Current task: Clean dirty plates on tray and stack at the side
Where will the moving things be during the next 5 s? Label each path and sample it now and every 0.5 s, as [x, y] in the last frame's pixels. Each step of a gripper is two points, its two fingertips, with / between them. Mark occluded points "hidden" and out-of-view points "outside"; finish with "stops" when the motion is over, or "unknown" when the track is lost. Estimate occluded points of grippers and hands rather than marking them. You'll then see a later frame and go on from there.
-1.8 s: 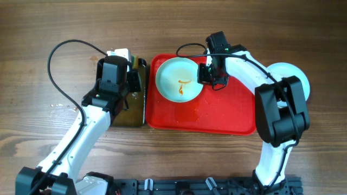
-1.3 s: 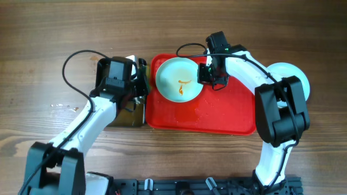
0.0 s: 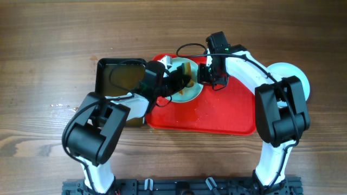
green and yellow sponge: [187, 74] [182, 77] [177, 80] [172, 81] [167, 78] [152, 80] [133, 90] [133, 96] stops
robot's left gripper: [189, 78]/[189, 78] [193, 83]/[193, 83] [178, 87]/[178, 87] [182, 92]/[182, 92] [170, 89]/[170, 89] [144, 79]/[144, 79] [129, 99]/[132, 98] [130, 102]/[132, 102] [128, 105]/[133, 105] [122, 95]/[136, 93] [130, 94]/[132, 94]

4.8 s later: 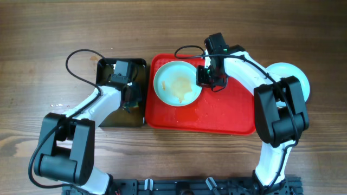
pale green plate: [178, 83] [194, 80] [210, 77] [211, 73] [208, 63] [209, 56] [234, 53] [286, 70] [285, 85] stops
robot's left gripper: [126, 96]/[136, 94] [121, 95]/[138, 93] [118, 98]/[140, 96] [118, 98]/[140, 95] [117, 98]/[140, 95] [117, 98]/[140, 95] [117, 98]/[140, 95] [117, 98]/[140, 95] [117, 98]/[140, 95] [116, 100]/[141, 98] [112, 95]/[138, 89]
robot's right gripper: [201, 85]/[201, 85] [201, 85]/[201, 85] [224, 74]/[224, 74] [237, 69]/[238, 69] [228, 57]/[229, 57] [227, 49]/[227, 49] [260, 60]/[260, 60] [305, 88]/[305, 88] [303, 94]/[309, 102] [247, 75]/[265, 87] [227, 81]/[252, 83]

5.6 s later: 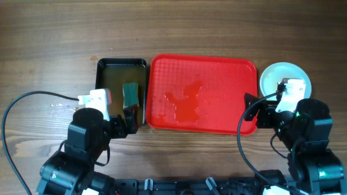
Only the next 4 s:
robot's left gripper: [105, 108]/[134, 106] [105, 109]/[134, 107] [105, 109]/[134, 107] [105, 109]/[134, 107] [105, 109]/[134, 107] [104, 109]/[133, 107] [92, 102]/[118, 100] [94, 104]/[122, 105] [94, 104]/[121, 104]
robot's right gripper: [246, 94]/[276, 95] [241, 93]/[269, 94] [252, 96]/[284, 91] [243, 98]/[275, 93] [239, 102]/[269, 97] stops

